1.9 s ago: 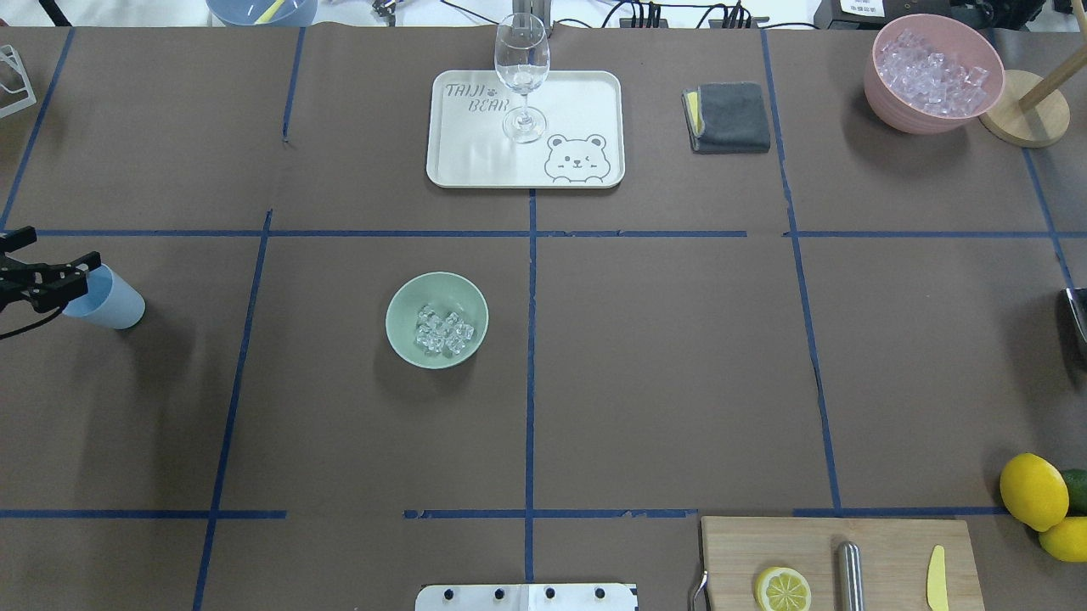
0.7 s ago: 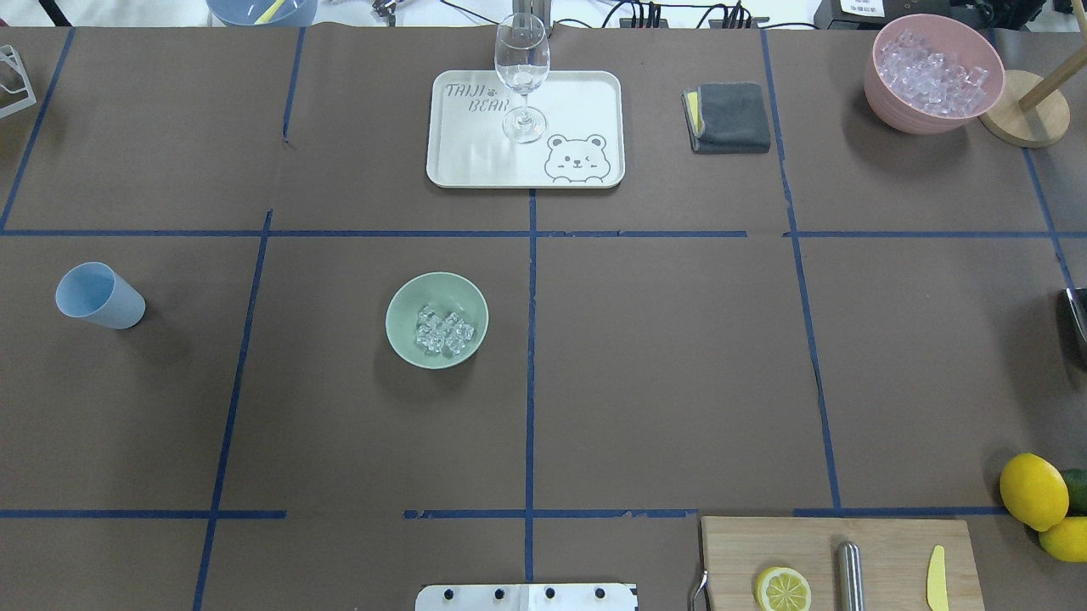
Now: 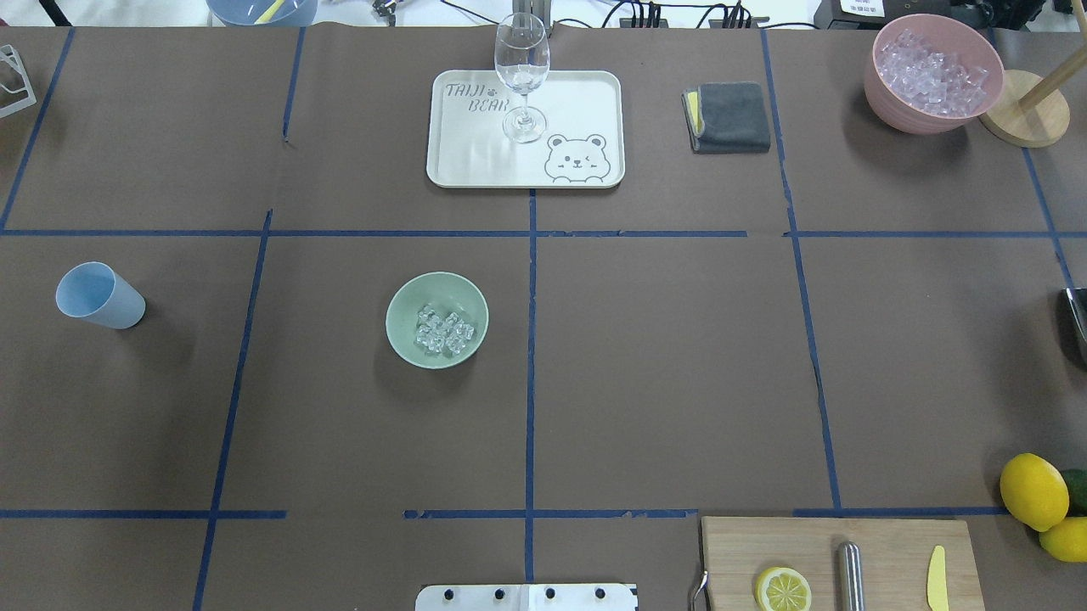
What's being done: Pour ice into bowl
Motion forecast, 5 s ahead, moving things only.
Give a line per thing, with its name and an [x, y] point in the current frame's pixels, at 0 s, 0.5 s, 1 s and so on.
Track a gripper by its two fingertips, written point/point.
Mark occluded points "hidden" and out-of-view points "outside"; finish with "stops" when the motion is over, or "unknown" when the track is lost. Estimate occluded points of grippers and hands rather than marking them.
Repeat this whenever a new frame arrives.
green bowl with ice cubes: [437, 321] [437, 321] [437, 321] [437, 321] [437, 321] [437, 321] [440, 320] [436, 300] [504, 241] [649, 194] [787, 229]
robot's right gripper: outside [1030, 202]/[1083, 184] [770, 204]/[836, 193] [562, 236]/[632, 231] [445, 278]/[512, 276] [460, 310]/[522, 308] [477, 315]/[505, 314] [481, 308]/[485, 308] [526, 241]/[530, 241] [691, 193]/[694, 192] [825, 229]/[828, 229]

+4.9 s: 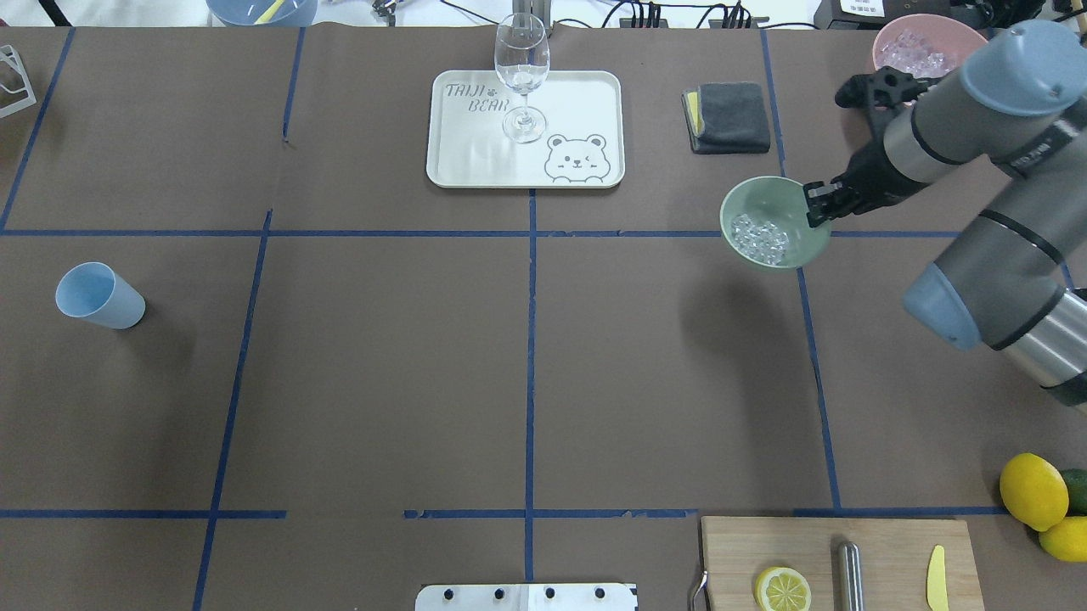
green bowl with ice cubes: [774, 222] [875, 280] [911, 306] [919, 312] [916, 318] [914, 322] stops
robot's right gripper: [811, 223]/[815, 222] [909, 279]/[912, 279] [947, 310]/[950, 310] [950, 313]/[953, 313] [947, 317]/[950, 317] [937, 322]/[948, 322] [925, 305]/[971, 304] [985, 270]/[1040, 264] outside outside outside

